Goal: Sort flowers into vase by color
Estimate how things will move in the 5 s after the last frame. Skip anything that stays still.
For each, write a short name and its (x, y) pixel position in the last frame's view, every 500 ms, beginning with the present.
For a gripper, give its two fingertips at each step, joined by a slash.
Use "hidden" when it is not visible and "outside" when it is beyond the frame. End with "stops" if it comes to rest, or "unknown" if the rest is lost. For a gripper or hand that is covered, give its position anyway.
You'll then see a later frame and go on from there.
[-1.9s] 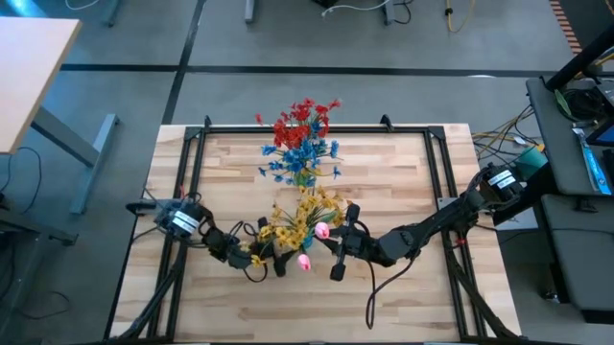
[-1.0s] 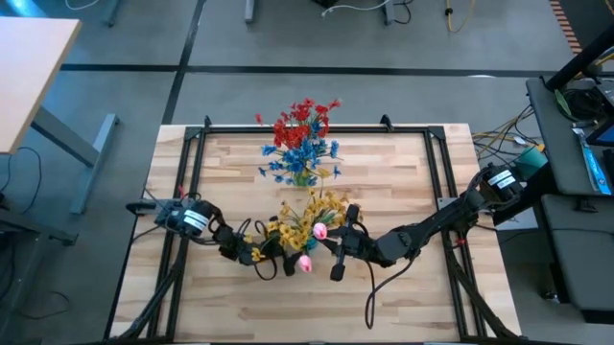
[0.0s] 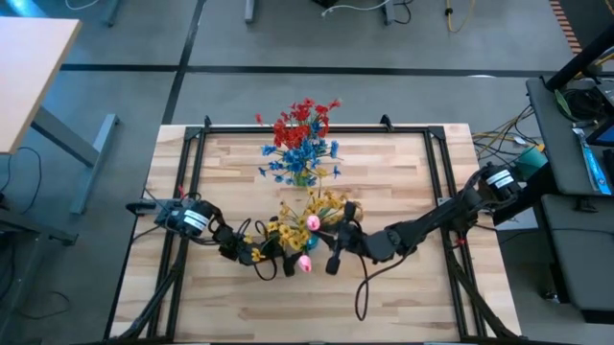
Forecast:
pink tulip: (312, 227) (311, 233) (316, 237) (319, 239) stops
robot's left gripper: (305, 229)/(311, 247) (305, 229)/(311, 247) (305, 229)/(311, 247) (305, 229)/(311, 247) (305, 229)/(311, 247) (304, 230)/(310, 249) (298, 228)/(303, 247) (264, 230)/(271, 251) (234, 238)/(237, 263) (231, 253)/(229, 269) (238, 264)/(238, 264)
robot's right gripper: (310, 228)/(310, 228) (309, 232)/(309, 231) (308, 240)/(312, 230) (310, 237)/(312, 233) (311, 236)/(312, 235) (310, 241)/(312, 232) (316, 249)/(319, 235) (338, 260)/(339, 244) (369, 262)/(367, 245) (373, 263)/(367, 247) (378, 252)/(371, 236)

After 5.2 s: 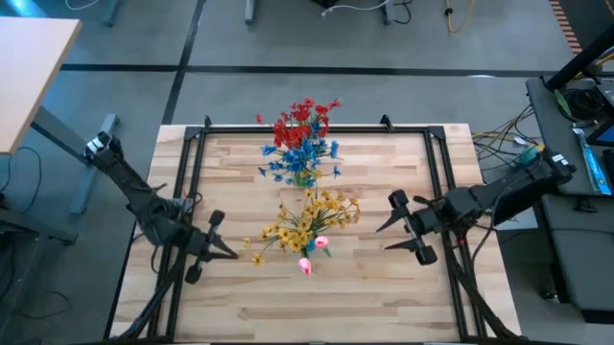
robot's left gripper: (238, 259)/(238, 259) (234, 237)/(234, 237) (232, 224)/(232, 224) (235, 228)/(235, 228) stops
robot's right gripper: (383, 248)/(376, 233) (385, 231)/(379, 216) (397, 222)/(392, 208) (391, 218)/(388, 204) (386, 213)/(386, 200) stops

